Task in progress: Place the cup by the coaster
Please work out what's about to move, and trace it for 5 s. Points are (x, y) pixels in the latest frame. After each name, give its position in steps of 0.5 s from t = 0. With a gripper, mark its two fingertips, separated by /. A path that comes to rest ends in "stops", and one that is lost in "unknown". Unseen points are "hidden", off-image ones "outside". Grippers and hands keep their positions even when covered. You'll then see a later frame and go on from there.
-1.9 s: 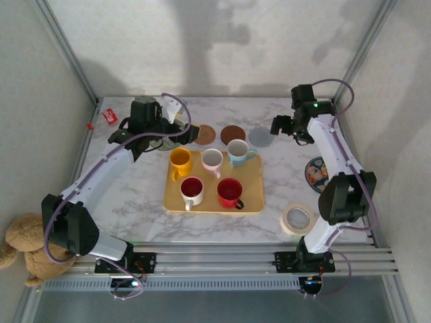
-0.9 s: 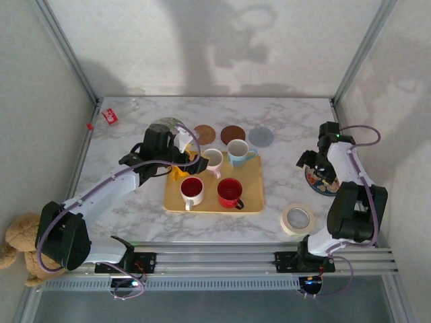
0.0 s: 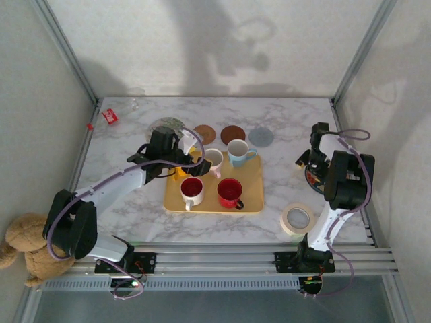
dark blue cartoon-patterned coaster: (326, 176) (326, 176) (327, 176) (327, 176) (321, 165) (312, 154) (304, 145) (300, 140) (298, 139) stops
robot's left gripper: (196, 149)/(211, 163) (198, 146)/(212, 160) (197, 147)/(212, 160) (197, 146)/(212, 159) (198, 144)/(213, 158) (196, 143)/(212, 156) (195, 143)/(211, 157) (195, 140)/(211, 154) stops
robot's right gripper: (303, 168)/(316, 178) (306, 168)/(316, 175) (309, 169)/(313, 172) (313, 171)/(313, 171) (309, 154)/(309, 154) (299, 144)/(299, 144) (292, 136)/(292, 136) (288, 130)/(288, 130) (285, 132)/(285, 132) stops

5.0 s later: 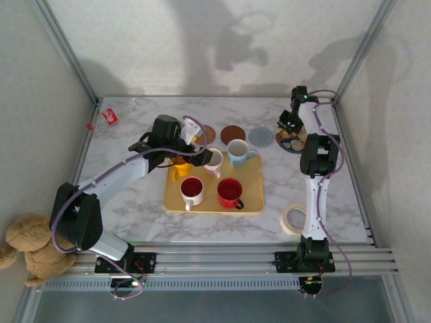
robot's left gripper: (196, 139)/(212, 153) (196, 139)/(212, 153) (196, 138)/(212, 151) (191, 127)/(210, 139) (166, 108)/(191, 115) (156, 121)/(182, 122) (155, 142)/(178, 141) (155, 159)/(177, 161) (156, 167)/(176, 169) (159, 173)/(179, 176) (161, 175)/(179, 178)
robot's right gripper: (282, 130)/(283, 131) (279, 128)/(286, 133) (276, 126)/(286, 133) (279, 106)/(297, 118) (278, 114)/(299, 123) (275, 138)/(296, 141) (258, 155)/(276, 155) (243, 158)/(261, 157) (236, 154)/(254, 151) stops

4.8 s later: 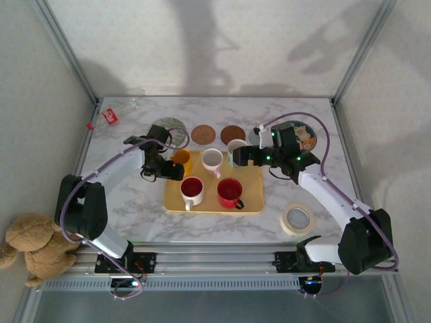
robot's left gripper: (160, 174)/(179, 177) (163, 176)/(180, 178) (166, 175)/(182, 177) (163, 167)/(181, 170) (160, 175)/(178, 178) (164, 176)/(179, 178) (166, 177)/(180, 179) (168, 176)/(179, 178) (170, 175)/(180, 176) stops
robot's right gripper: (234, 155)/(252, 153) (231, 157)/(250, 155) (228, 159)/(246, 155) stops

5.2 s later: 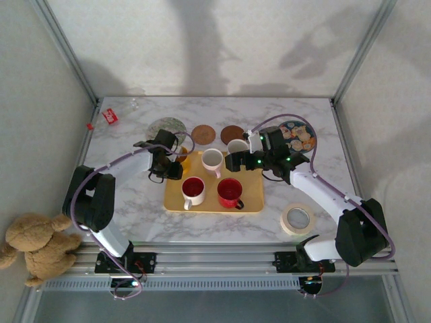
yellow mug: (178, 161) (176, 159) (176, 159) (178, 127) (171, 114) (165, 120) (163, 125) stops
robot's left gripper: (173, 175)/(179, 176) (174, 173)/(177, 174) (173, 172)/(176, 172) (175, 140)/(179, 141) (167, 128)/(170, 128) (164, 134)/(167, 134) (161, 136)/(164, 136) (161, 138)/(164, 138) (161, 139)/(164, 139) (159, 144)/(165, 144) (155, 137)/(165, 137)
robot's right gripper: (226, 161)/(245, 157) (226, 161)/(245, 157) (226, 159)/(245, 155) (221, 144)/(240, 140) (214, 142)/(233, 136) (208, 142)/(227, 137) (208, 144)/(228, 139) stops

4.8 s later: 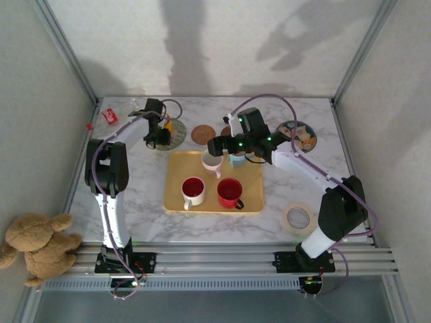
robot's left gripper: (157, 141)/(166, 142) (149, 128)/(164, 129) (151, 127)/(175, 131) (164, 157)/(186, 164) (175, 183)/(197, 190) (176, 199)/(198, 202) (177, 205)/(197, 208) (180, 205)/(194, 208) (182, 206)/(192, 208) (184, 205)/(191, 207) (186, 203)/(191, 205)
robot's right gripper: (210, 147)/(230, 142) (211, 144)/(231, 138) (219, 150)/(239, 143) (227, 164)/(248, 155) (233, 180)/(253, 171) (236, 187)/(255, 179) (237, 185)/(257, 177) stops

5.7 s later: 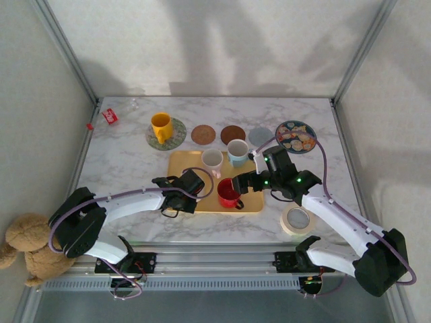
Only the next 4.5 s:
white mug with red interior: (193, 190) (189, 182) (184, 167) (182, 145) (183, 128) (192, 118) (197, 123) (200, 126) stops
robot's left gripper: (187, 203)/(190, 204) (185, 198)/(188, 199) (182, 182)/(185, 182) (178, 159)/(182, 160) (179, 144)/(183, 145) (190, 131)/(193, 132) (192, 136)/(195, 137) (194, 141)/(197, 142) stops
robot's right gripper: (235, 182)/(255, 175) (234, 180)/(254, 174) (231, 164)/(252, 157) (226, 155)/(247, 150) (220, 150)/(242, 145) (225, 142)/(248, 139) stops

